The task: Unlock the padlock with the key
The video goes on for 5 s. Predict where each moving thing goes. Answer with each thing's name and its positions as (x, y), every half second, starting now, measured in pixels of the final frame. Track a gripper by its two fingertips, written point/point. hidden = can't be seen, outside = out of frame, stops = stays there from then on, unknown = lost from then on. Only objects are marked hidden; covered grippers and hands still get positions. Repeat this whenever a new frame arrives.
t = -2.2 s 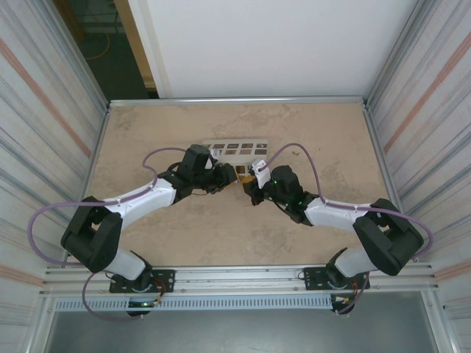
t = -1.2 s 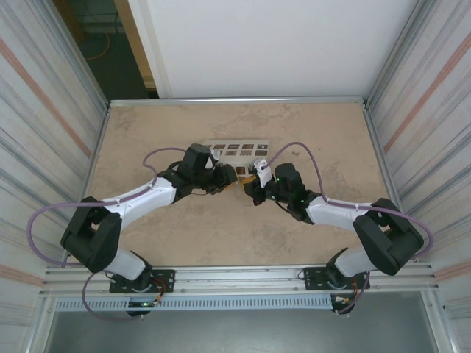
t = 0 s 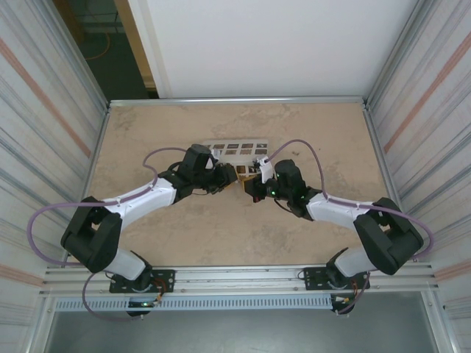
robot's left gripper: (236, 182)/(239, 179) (236, 182)/(239, 179) (236, 182)/(239, 180) (240, 188)/(242, 187) (237, 197)/(240, 195) (218, 206)/(223, 199) (217, 197)/(220, 189) (219, 199)/(222, 191) (222, 194)/(223, 187) (228, 192)/(229, 186) (228, 189)/(228, 185)
robot's right gripper: (241, 182)/(241, 181) (240, 182)/(241, 182) (241, 182)/(241, 182) (241, 182)/(241, 182) (240, 187)/(240, 187) (239, 190)/(239, 190) (237, 192)/(237, 192) (234, 190)/(234, 190) stops

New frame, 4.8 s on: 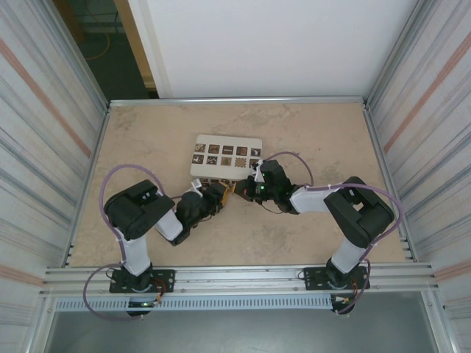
white box with picture squares: (227, 161) (227, 160) (227, 160) (226, 161) (226, 165) (226, 168) stops
robot's left gripper: (228, 191)/(228, 186) (228, 187)/(228, 185) (228, 187)/(228, 185) (229, 188)/(229, 186) (230, 192)/(230, 190) (227, 198)/(228, 196) (226, 200)/(226, 197) (226, 200)/(227, 197) (226, 200)/(227, 197) (225, 198)/(225, 196) (223, 196)/(223, 194)
robot's right gripper: (232, 189)/(232, 190) (232, 189)/(232, 190) (232, 188)/(232, 188) (232, 186)/(238, 190) (245, 188)/(257, 185) (241, 214)/(247, 197) (238, 211)/(239, 202) (230, 204)/(231, 200) (231, 202)/(231, 200) (229, 199)/(229, 199) (226, 198)/(227, 197)

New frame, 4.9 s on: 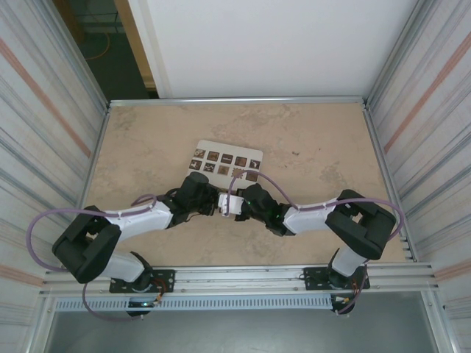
small silver key: hidden hidden hidden hidden hidden hidden (239, 193) (241, 195) (234, 200) (229, 203) (229, 203)
robot's left gripper: (223, 197)/(224, 194) (223, 196)/(223, 193) (225, 195)/(226, 193) (227, 194)/(227, 192) (228, 194)/(229, 192) (230, 195)/(230, 193) (227, 206)/(232, 194) (199, 199)/(209, 186) (169, 184)/(185, 173) (171, 177)/(188, 167) (191, 171)/(203, 164)
robot's right gripper: (227, 198)/(227, 197) (227, 197)/(227, 197) (229, 196)/(230, 195) (231, 195)/(231, 195) (232, 196)/(233, 195) (233, 196)/(234, 196) (236, 193)/(237, 193) (243, 196)/(243, 196) (243, 197)/(247, 199) (244, 189)/(257, 192) (240, 184)/(254, 188)

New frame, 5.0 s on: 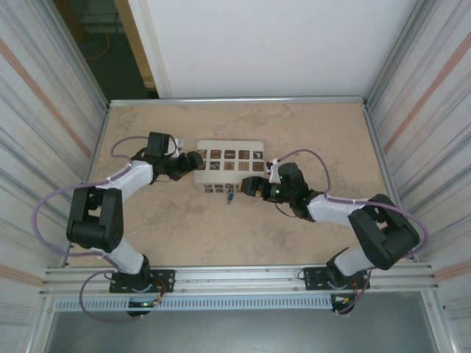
small blue padlock: (230, 196) (232, 190) (237, 186) stops
small silver key: (229, 203) (229, 196) (233, 192) stops
robot's left gripper: (191, 171)/(203, 163) (200, 178)/(210, 172) (205, 189)/(215, 184) (200, 192)/(211, 186) (186, 183)/(198, 176) (196, 167)/(206, 161) (216, 167)/(225, 162) (216, 176)/(223, 173) stops
robot's right gripper: (240, 184)/(254, 188) (244, 174)/(257, 179) (247, 163)/(260, 168) (251, 162)/(264, 166) (270, 164)/(285, 167) (273, 171)/(288, 175) (267, 174)/(280, 176) (252, 183)/(262, 182) (243, 183)/(251, 181) (238, 183)/(246, 180) (237, 183)/(243, 181)

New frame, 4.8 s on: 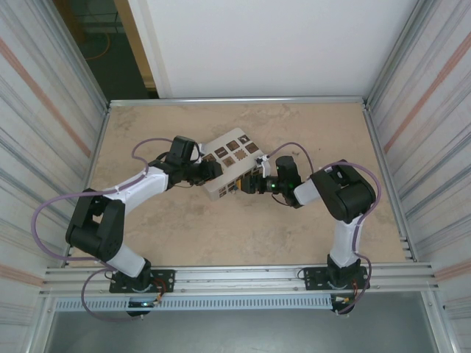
small blue padlock: (237, 186) (237, 187) (238, 188) (240, 190) (241, 187) (241, 180) (247, 173) (254, 169) (261, 181) (269, 197) (275, 212)
small silver key: (233, 192) (235, 193) (236, 194) (238, 195) (238, 192) (238, 186) (243, 179) (251, 174) (258, 186) (267, 203) (274, 220)
robot's left gripper: (216, 177)/(223, 173) (216, 177)/(223, 173) (216, 177)/(223, 173) (215, 176)/(222, 173) (215, 176)/(222, 173) (215, 176)/(222, 173) (214, 177)/(222, 174) (204, 178)/(214, 174) (184, 180)/(197, 177) (166, 193)/(183, 189) (158, 202)/(178, 197)
robot's right gripper: (237, 183)/(243, 180) (235, 184)/(240, 182) (236, 184)/(239, 182) (239, 183)/(240, 183) (241, 182)/(242, 182) (243, 174)/(243, 174) (248, 167)/(249, 167) (260, 162)/(260, 162) (261, 173)/(261, 173) (271, 188)/(271, 188) (275, 205)/(276, 205)

